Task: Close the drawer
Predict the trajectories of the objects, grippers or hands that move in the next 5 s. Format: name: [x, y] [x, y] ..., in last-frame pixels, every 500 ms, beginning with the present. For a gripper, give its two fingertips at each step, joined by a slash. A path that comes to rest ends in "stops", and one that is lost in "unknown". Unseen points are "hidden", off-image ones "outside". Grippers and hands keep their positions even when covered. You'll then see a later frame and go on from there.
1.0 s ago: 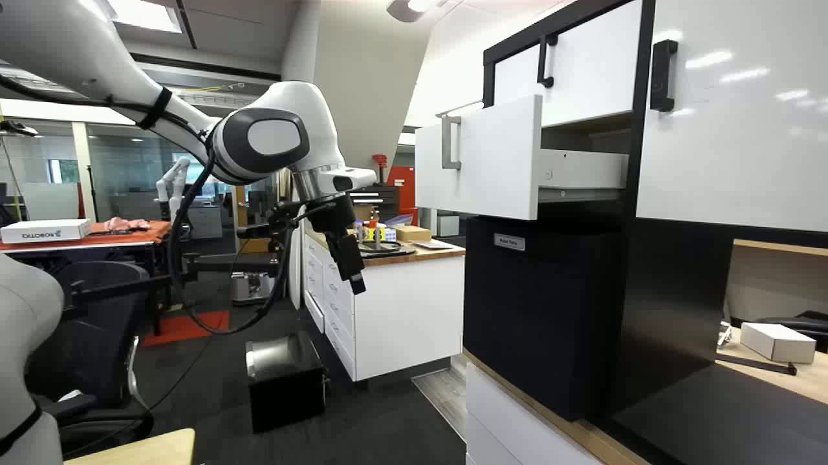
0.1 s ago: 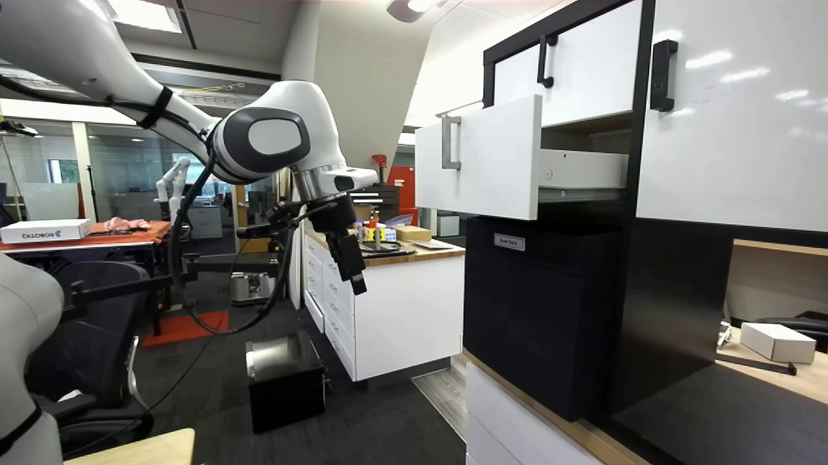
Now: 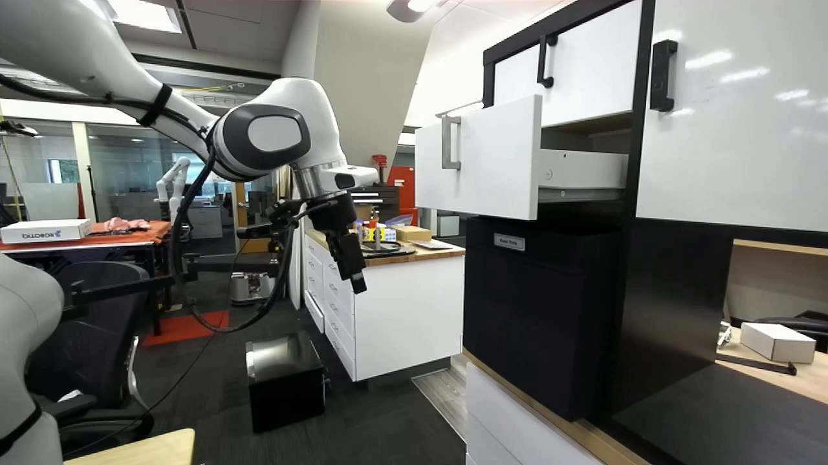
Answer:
white drawer with silver handle: [507, 160] [507, 160] [507, 160] [507, 160] [507, 160] [507, 160] [507, 160] [510, 160] [528, 162] [547, 163] [561, 164]
gripper: [361, 290]/[348, 278] [359, 259]/[346, 252] [372, 207]/[358, 209] [400, 168]/[384, 174] [427, 145]/[408, 153] [449, 153]/[430, 159] [451, 159]/[442, 161] [451, 160]/[447, 161] [480, 161]/[475, 162] [517, 162]/[512, 163] [540, 165]/[535, 166]

